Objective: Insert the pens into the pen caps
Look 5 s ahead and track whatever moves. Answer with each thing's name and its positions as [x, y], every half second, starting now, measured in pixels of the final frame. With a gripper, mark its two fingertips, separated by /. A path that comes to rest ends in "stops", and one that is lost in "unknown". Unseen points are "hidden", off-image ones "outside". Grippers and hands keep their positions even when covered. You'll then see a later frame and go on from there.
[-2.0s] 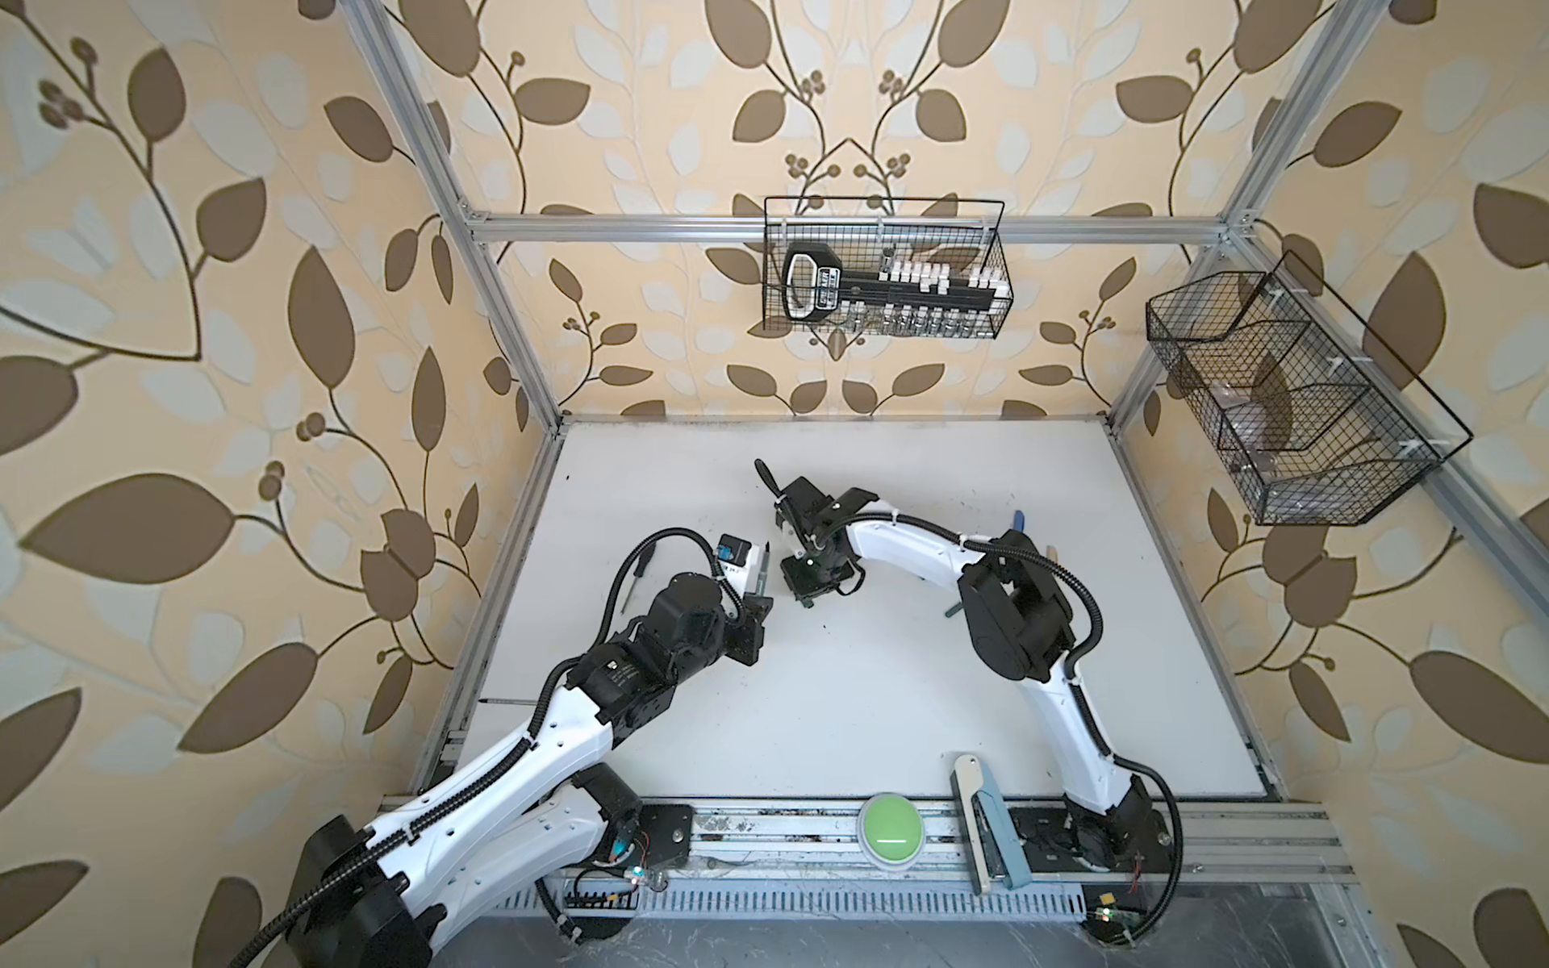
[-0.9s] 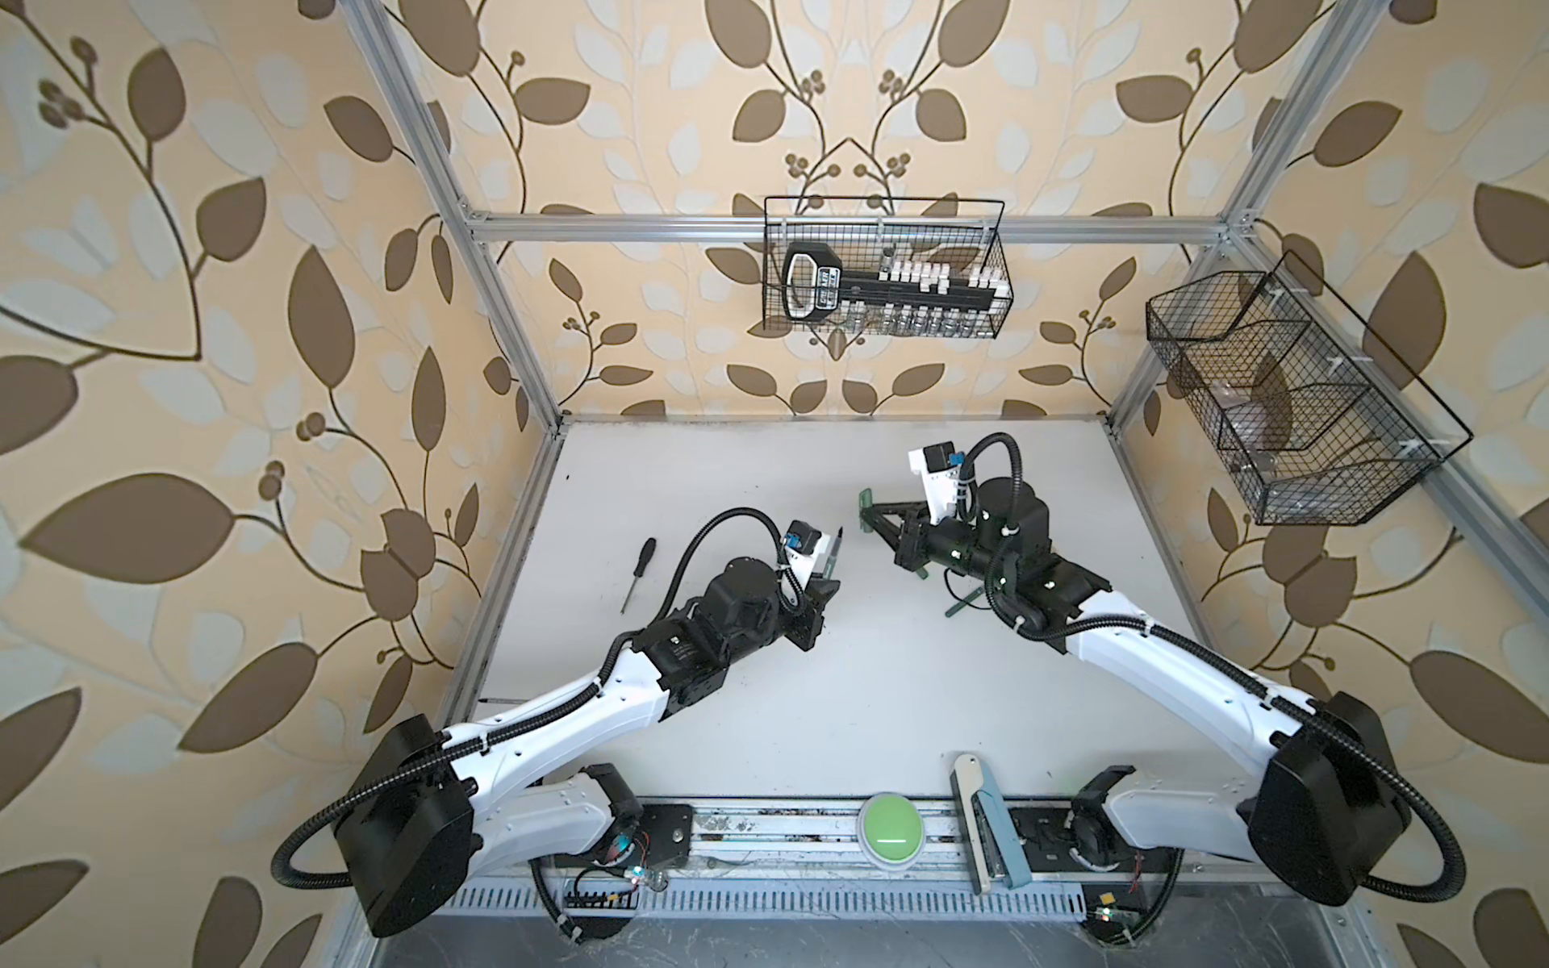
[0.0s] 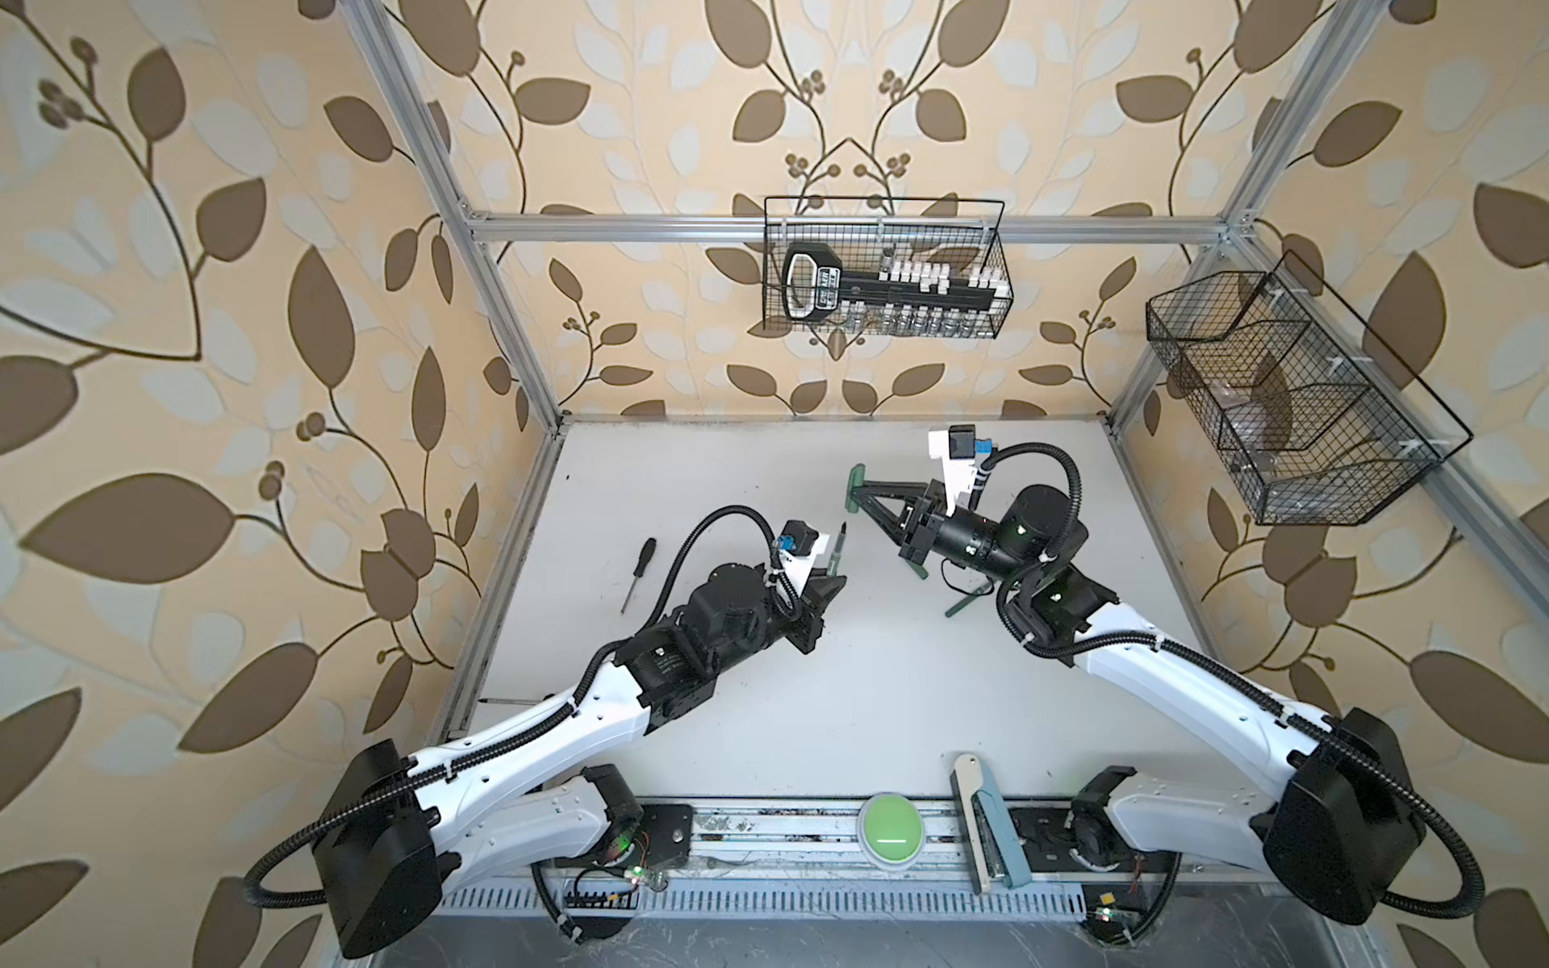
green pen cap: [854, 486] [844, 495] [841, 502] [842, 508] [842, 518] [856, 497] [854, 488] [852, 489] [851, 496] [849, 503] [845, 520]
right gripper: [854, 486]/[854, 494] [844, 495]/[844, 502] [840, 502]/[840, 509] [840, 508]/[840, 515] [844, 518]/[844, 528] [856, 495]/[856, 505] [854, 487]/[854, 497] [851, 489]/[851, 499] [849, 496]/[849, 505] [847, 503]/[847, 511] [852, 518]/[847, 535]

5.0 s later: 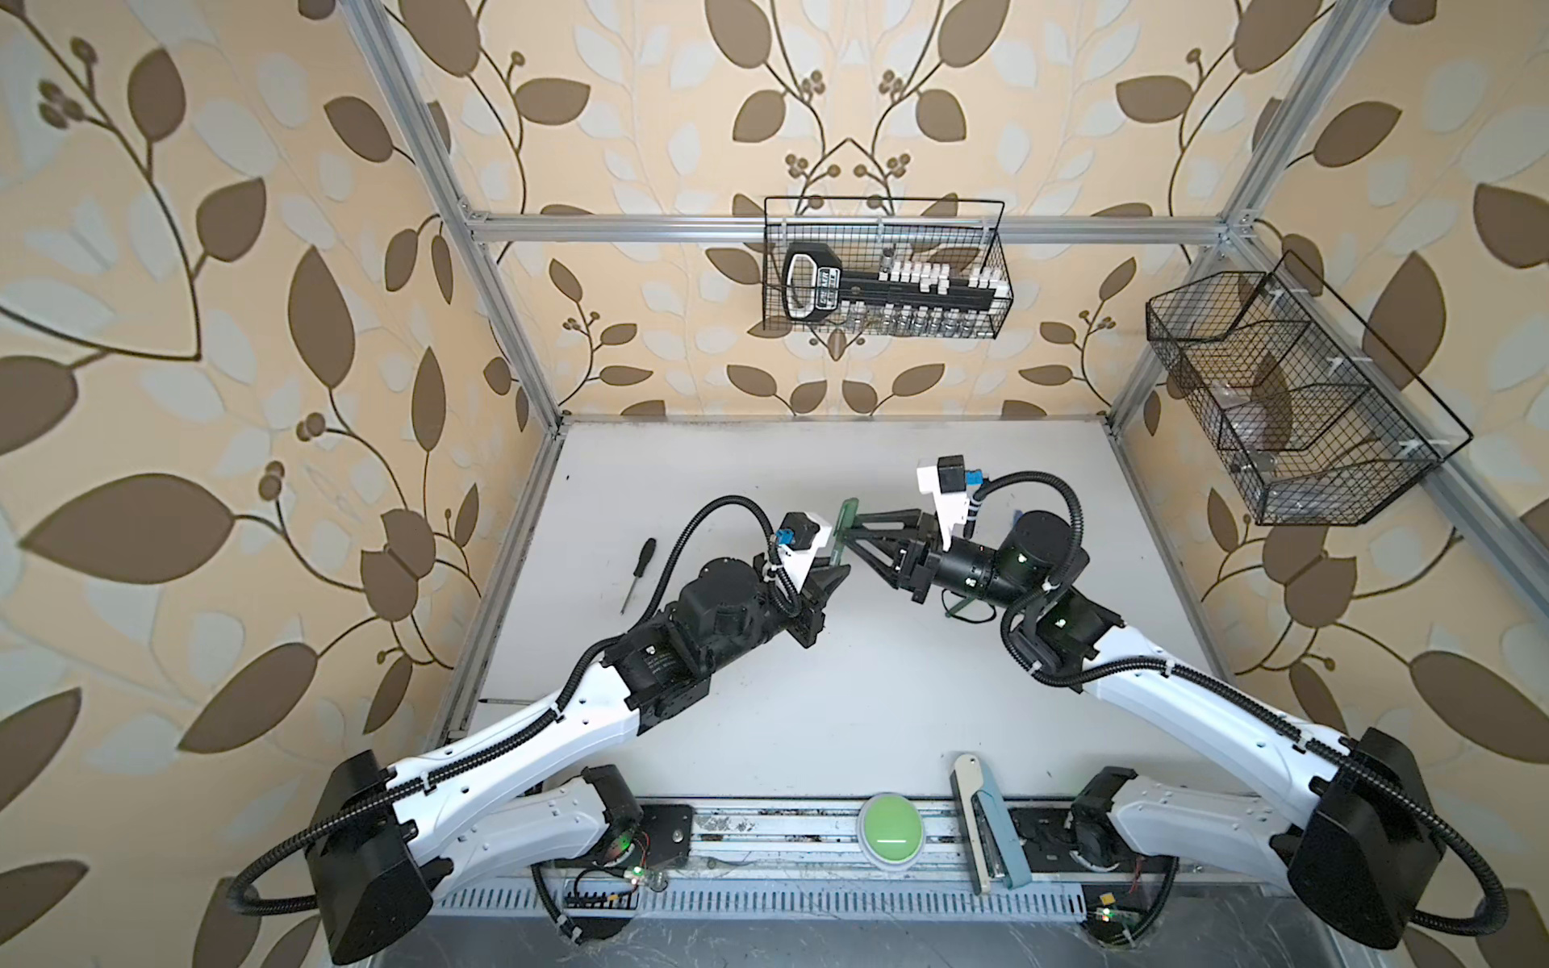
green pen: [837, 544] [840, 542] [840, 542] [847, 533] [844, 523] [841, 530] [828, 557] [806, 585] stops
green pen cap: [845, 520] [847, 518] [847, 518] [854, 509] [854, 501] [847, 503] [832, 523] [806, 556] [798, 565] stops
left gripper: [849, 569]/[835, 564] [849, 566]/[837, 561] [849, 566]/[837, 561] [854, 555]/[842, 550] [854, 548]/[839, 540] [841, 556]/[822, 549] [802, 569]/[769, 571] [763, 570]/[720, 576] [767, 575]/[723, 578] [777, 574]/[733, 576] [781, 572]/[738, 574]
right gripper: [852, 518]/[847, 535] [869, 506]/[859, 530] [855, 506]/[850, 523] [852, 499]/[849, 507] [853, 494]/[850, 502] [846, 494]/[844, 503] [829, 510]/[828, 518] [809, 537]/[808, 548] [821, 527]/[816, 543] [941, 544]/[934, 565] [978, 575]/[973, 598]

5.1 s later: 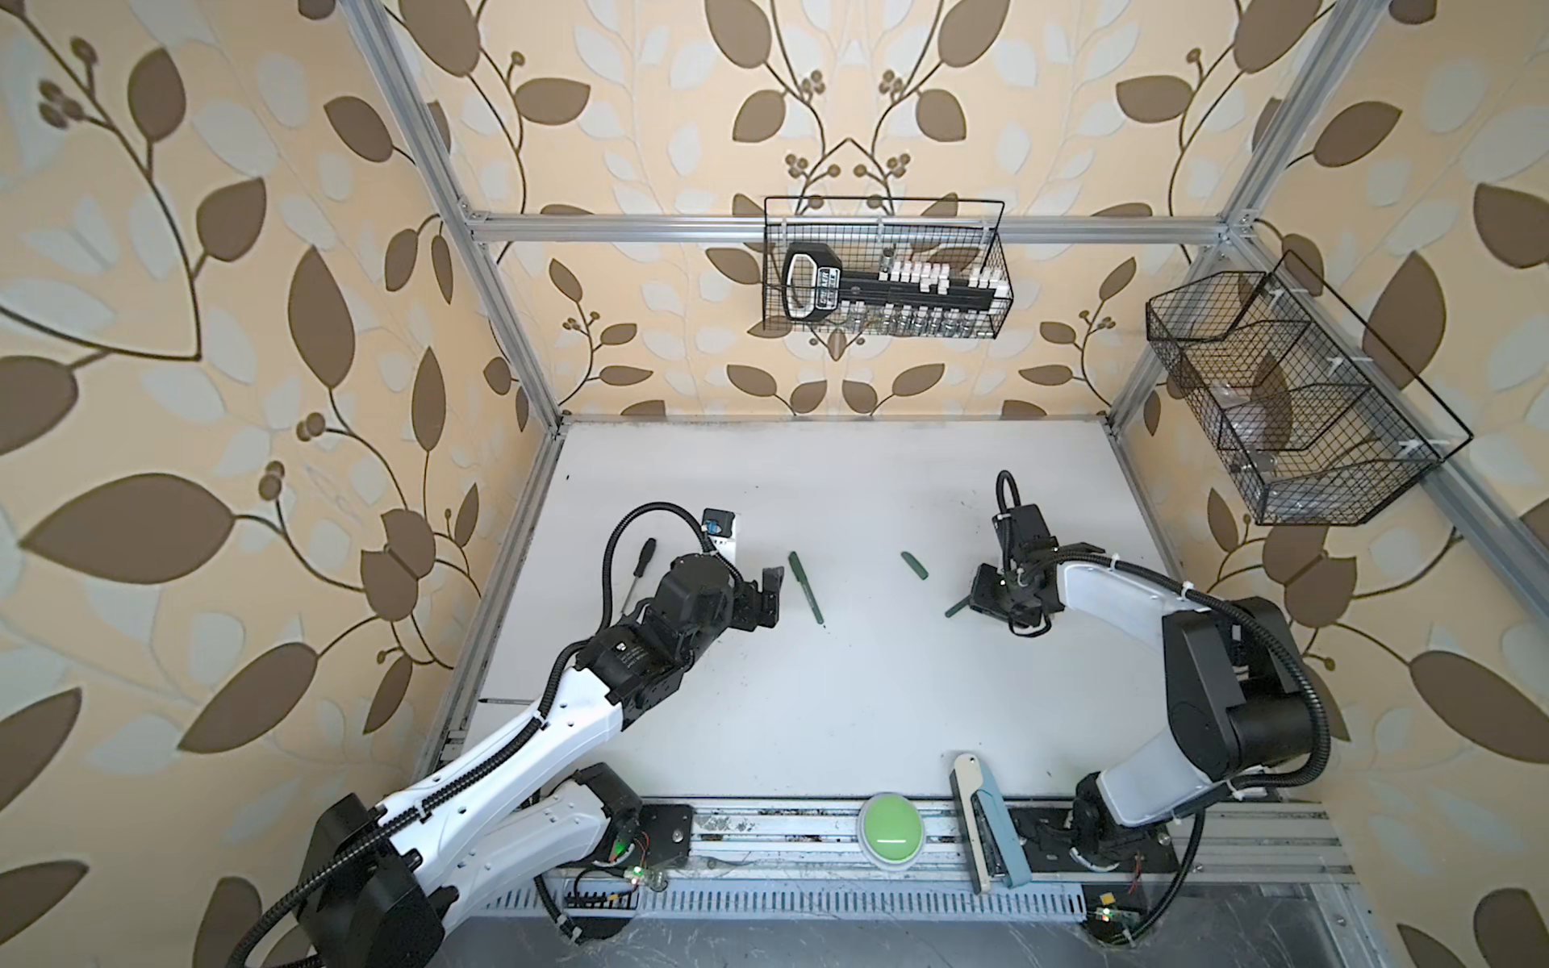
green pen: [973, 595] [963, 582] [961, 578] [961, 578] [961, 578] [961, 576] [938, 556] [901, 552] [889, 551] [884, 556] [877, 559]
left gripper: [782, 571]/[738, 574] [775, 571]/[732, 574] [771, 572]/[728, 574] [769, 574]/[725, 577] [776, 580]/[736, 580] [800, 590]/[765, 585] [869, 590]/[840, 577] [905, 584]/[879, 567] [903, 582]/[882, 568] [899, 582]/[883, 571] [891, 579]/[879, 572]
right gripper: [980, 581]/[975, 605] [975, 560]/[970, 581] [970, 548]/[967, 567] [963, 552]/[965, 568] [957, 554]/[963, 567] [954, 554]/[963, 562] [935, 532]/[938, 541] [900, 535]/[901, 542] stops

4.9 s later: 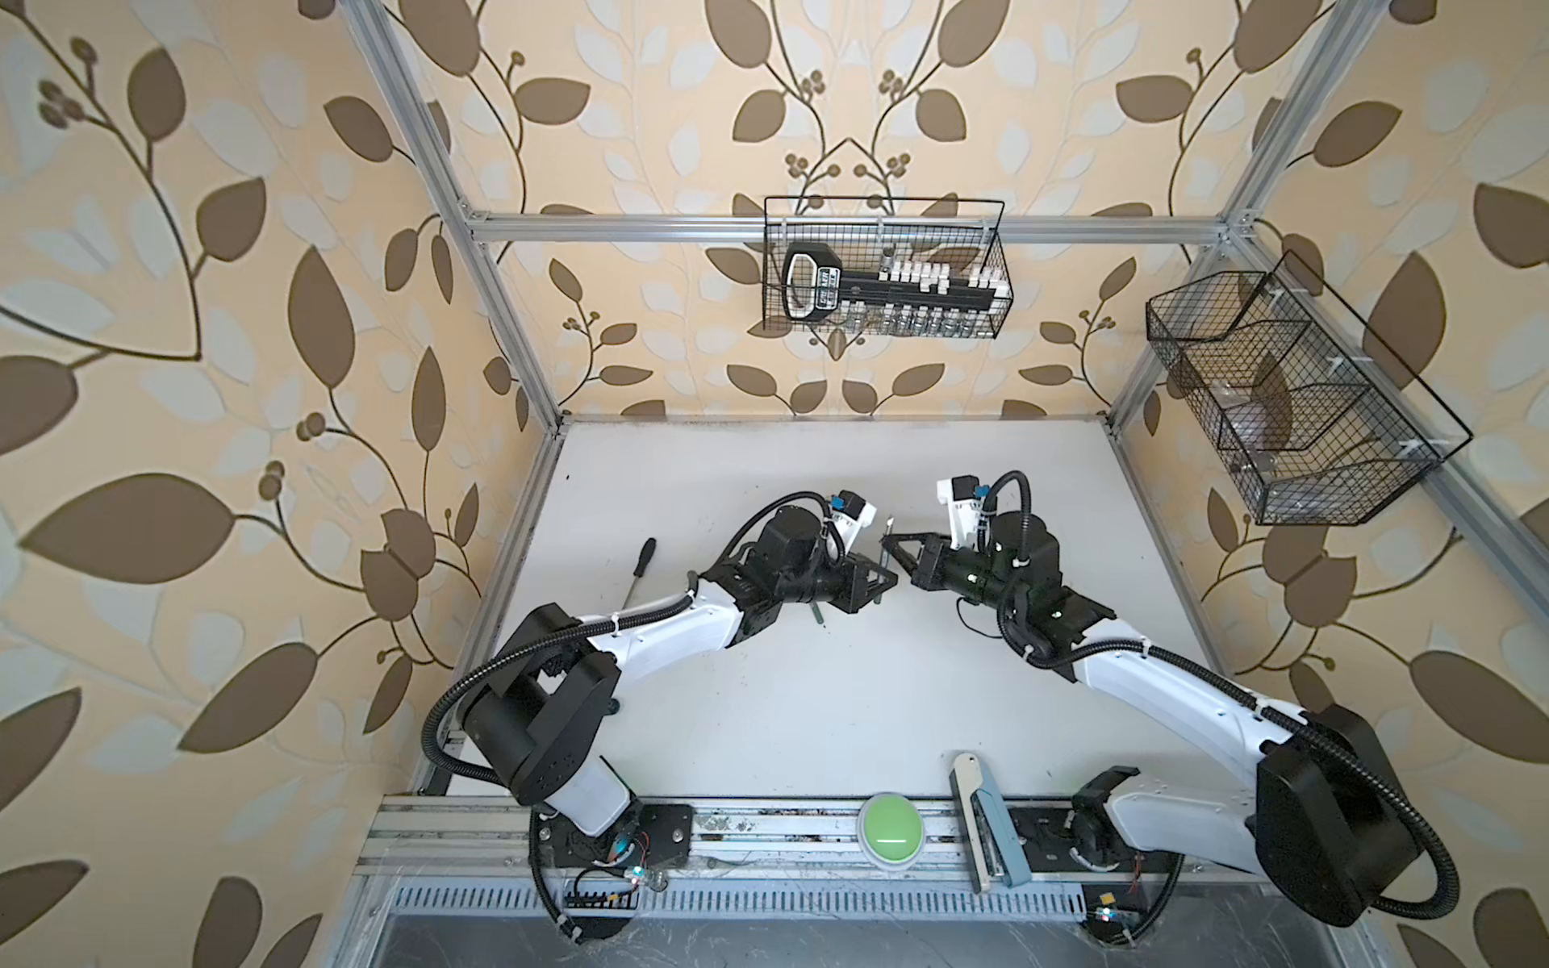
green pen: [881, 559] [863, 559] [849, 555] [844, 559] [841, 557] [844, 562] [865, 563] stops
green pen cap: hidden [915, 564] [915, 564] [915, 564] [915, 564] [917, 550] [917, 508] [912, 485] [899, 482] [887, 480] [878, 491]
left gripper: [895, 578]/[883, 571] [873, 583]/[861, 576] [856, 581]/[844, 574] [852, 585]/[840, 578] [848, 583]/[836, 576] [852, 583]/[840, 576] [876, 583]/[864, 576] [886, 577]/[874, 571] [884, 579]/[872, 572] stops
right gripper: [883, 537]/[883, 544] [924, 494]/[924, 506] [907, 547]/[918, 564] [903, 566]/[922, 563] [908, 565]/[920, 560] [914, 551]/[921, 549] [916, 507]/[916, 511] [912, 480]/[910, 489] [898, 479]/[897, 486] [887, 475]/[885, 484] [880, 486]/[877, 496]

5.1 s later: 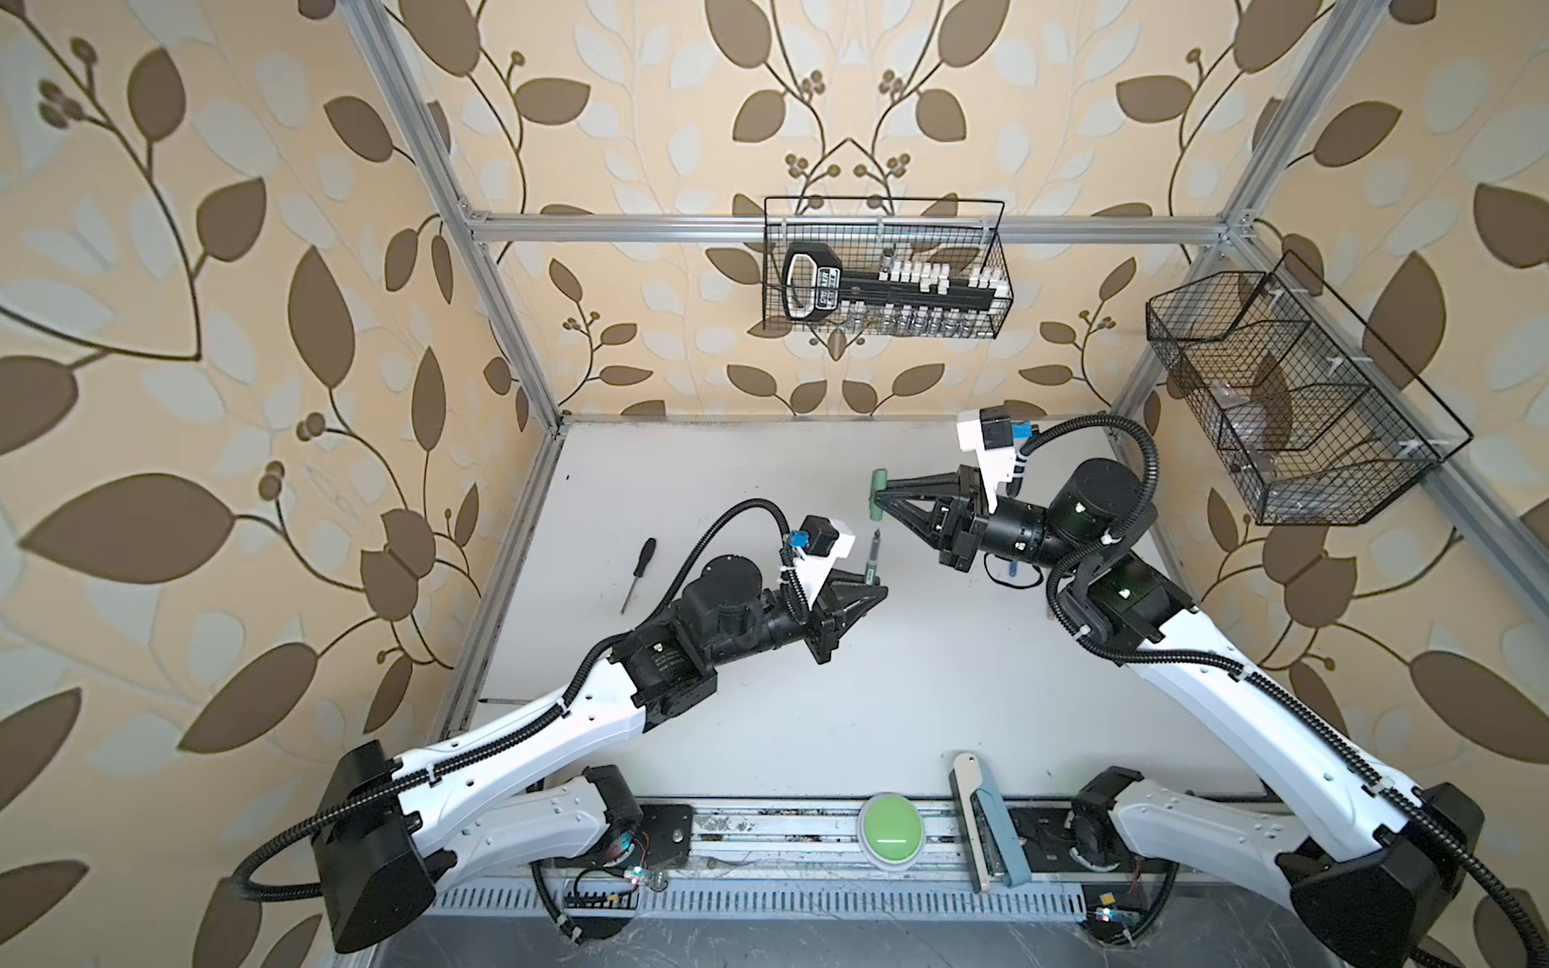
green pen: [871, 561] [871, 561] [871, 557] [871, 553] [879, 557] [879, 557] [879, 549] [868, 543] [858, 546] [880, 558] [922, 574]
green pen cap: [876, 494] [879, 503] [879, 513] [879, 523] [883, 532] [883, 532] [883, 525] [881, 521] [873, 525] [892, 533] [932, 542]
left gripper: [886, 590]/[874, 583] [886, 590]/[874, 583] [886, 585]/[874, 578] [886, 579]/[874, 572] [891, 583]/[879, 578] [891, 583]/[879, 578] [891, 576]/[879, 569] [879, 566]/[864, 559] [868, 568]/[855, 560] [848, 560]/[831, 554] [821, 542]/[796, 542]
right gripper: [879, 489]/[876, 499] [879, 501]/[876, 508] [885, 511]/[879, 528] [892, 521]/[883, 548] [900, 494]/[893, 525] [888, 501]/[881, 523] [883, 503]/[879, 513] [883, 500]/[879, 510] [878, 505]/[874, 515] [894, 515]/[893, 524] [927, 525]/[929, 535]

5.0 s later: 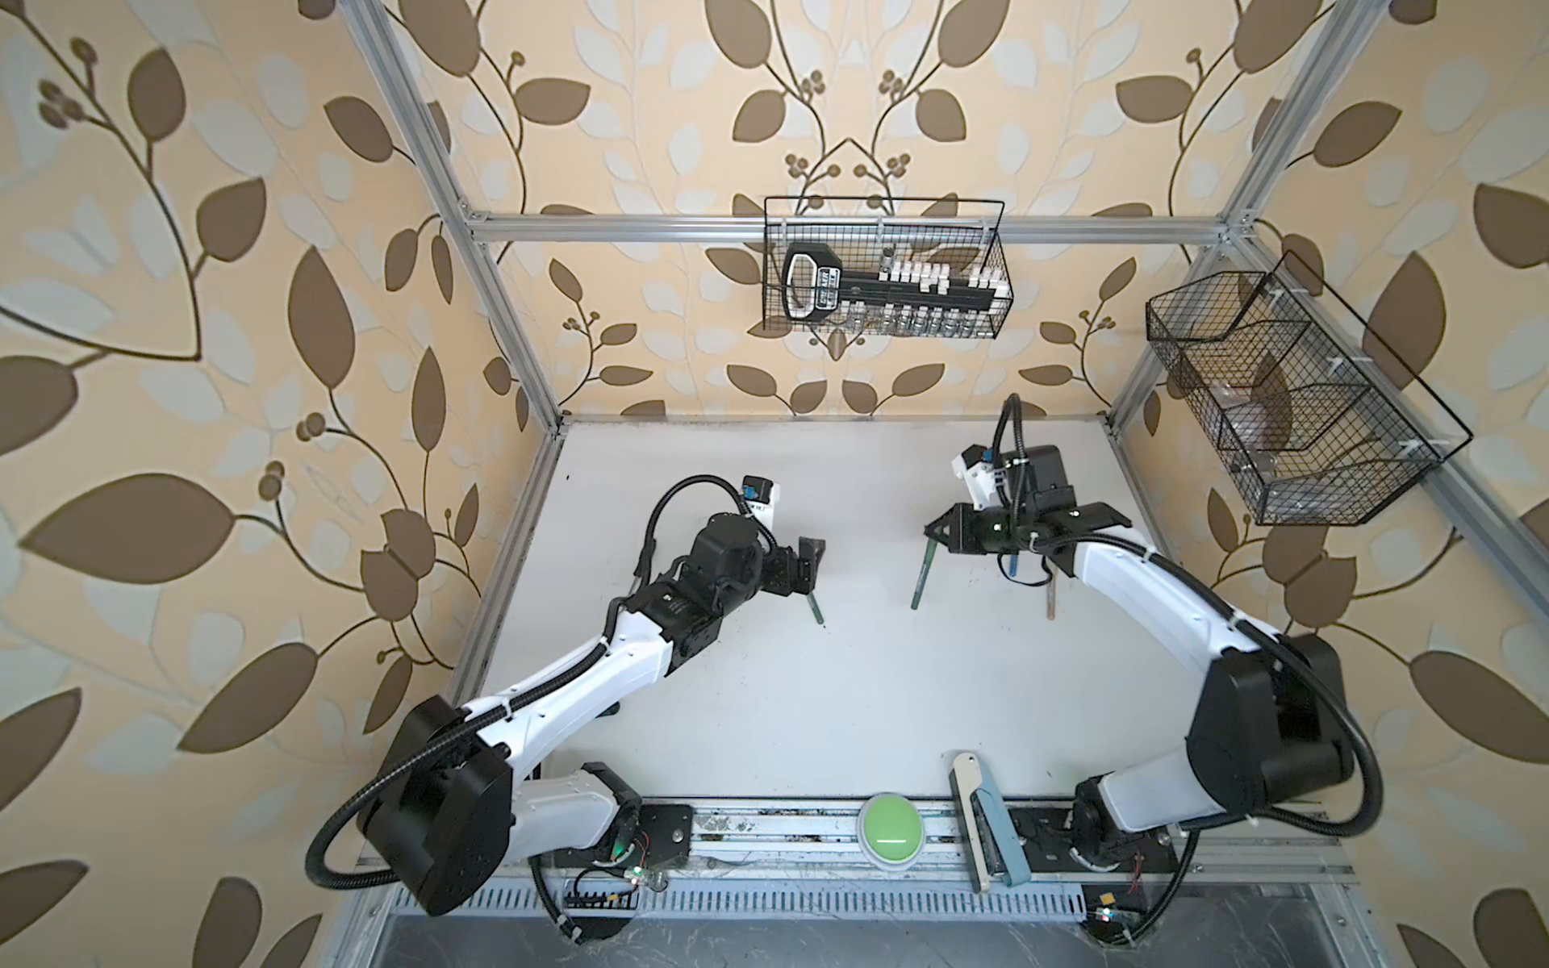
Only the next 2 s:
left gripper: [821, 542]/[796, 542] [707, 544]/[658, 548] [677, 543]/[592, 562] [663, 557]/[579, 576] [663, 560]/[582, 579]
right gripper: [927, 525]/[929, 535] [937, 526]/[937, 539] [950, 513]/[947, 536] [1030, 574]/[1058, 581] [1017, 575]/[1063, 581]

